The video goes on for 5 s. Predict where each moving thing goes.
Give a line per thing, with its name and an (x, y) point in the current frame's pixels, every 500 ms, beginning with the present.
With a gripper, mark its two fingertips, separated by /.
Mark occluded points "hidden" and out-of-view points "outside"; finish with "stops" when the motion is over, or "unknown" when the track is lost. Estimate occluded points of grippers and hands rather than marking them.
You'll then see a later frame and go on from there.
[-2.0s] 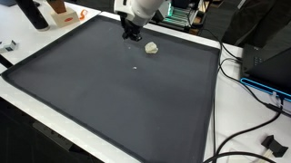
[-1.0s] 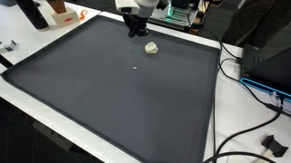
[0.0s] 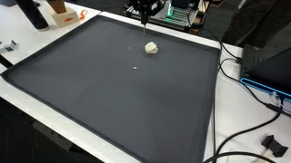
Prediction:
thin wooden stick: (144, 28) (150, 23) (151, 25) (152, 27) (152, 30) (151, 33) (152, 35) (152, 39) (152, 42) (152, 43) (151, 45)
gripper: (143, 21)/(146, 22) (148, 16)/(151, 16) (148, 16)/(151, 17) (149, 20)/(151, 19) (149, 24)/(152, 23) (149, 27)/(152, 26) (149, 27)/(152, 26) (150, 32)/(153, 31) (150, 36)/(153, 36) (149, 38)/(152, 37) (149, 39)/(151, 39)

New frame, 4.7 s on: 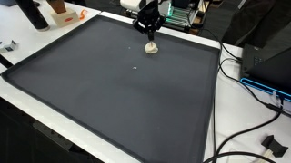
thin wooden stick: (151, 44) (151, 46) (151, 47) (153, 46) (155, 40) (154, 26) (151, 18) (150, 17) (147, 20) (142, 25) (138, 30)
gripper: (149, 38)/(152, 38) (149, 40)/(151, 40) (149, 42)/(151, 41) (150, 42)/(152, 41) (154, 34)/(156, 34) (153, 18)/(156, 18) (150, 7)/(153, 8) (150, 7)/(153, 8) (142, 11)/(146, 12) (133, 22)/(136, 23) (136, 26)/(138, 28)

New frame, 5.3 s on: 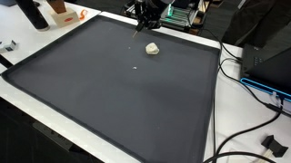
thin wooden stick: (136, 33) (134, 36) (133, 38) (133, 40) (133, 41) (137, 38) (145, 34) (153, 32) (160, 31) (165, 35) (167, 38)
gripper: (138, 28)/(140, 30) (136, 31)/(138, 33) (136, 34)/(137, 36) (137, 36)/(138, 38) (137, 37)/(138, 39) (139, 34)/(140, 36) (147, 27)/(149, 29) (153, 25)/(156, 26) (158, 25)/(161, 25) (162, 29)/(165, 29) (163, 34)/(166, 33)

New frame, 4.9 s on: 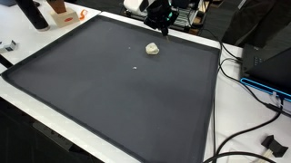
thin wooden stick: (167, 38) (166, 39) (165, 40) (167, 43) (166, 46) (165, 47) (164, 48) (163, 49) (161, 43) (159, 35) (157, 29)
gripper: (163, 33)/(166, 32) (162, 35)/(165, 34) (162, 35)/(164, 34) (162, 38)/(165, 38) (162, 41)/(164, 40) (161, 43)/(163, 42) (160, 45)/(162, 44) (159, 45)/(161, 45) (159, 40)/(162, 40) (157, 28)/(160, 28) (155, 20)/(159, 20)

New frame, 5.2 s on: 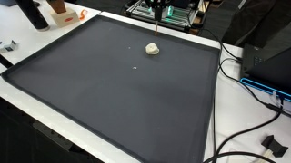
thin wooden stick: (156, 27) (154, 28) (151, 33) (151, 36) (151, 39) (152, 41) (152, 43) (152, 46) (152, 47) (153, 44) (153, 38)
gripper: (155, 18)/(158, 18) (155, 19)/(158, 19) (149, 25)/(152, 25) (148, 30)/(151, 30) (149, 32)/(152, 32) (150, 34)/(153, 34) (150, 36)/(153, 35) (150, 40)/(152, 40) (150, 41)/(152, 40) (150, 40)/(152, 40) (151, 31)/(154, 31)

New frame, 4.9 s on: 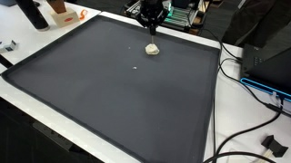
thin wooden stick: (153, 40) (154, 30) (155, 22) (152, 23) (134, 33) (130, 37) (134, 41) (133, 44) stops
gripper: (151, 33)/(153, 32) (152, 20)/(155, 20) (153, 14)/(156, 13) (151, 13)/(154, 12) (133, 25)/(136, 26) (132, 32)/(135, 33) (137, 36)/(139, 37) (137, 40)/(139, 41) (136, 42)/(138, 43) stops

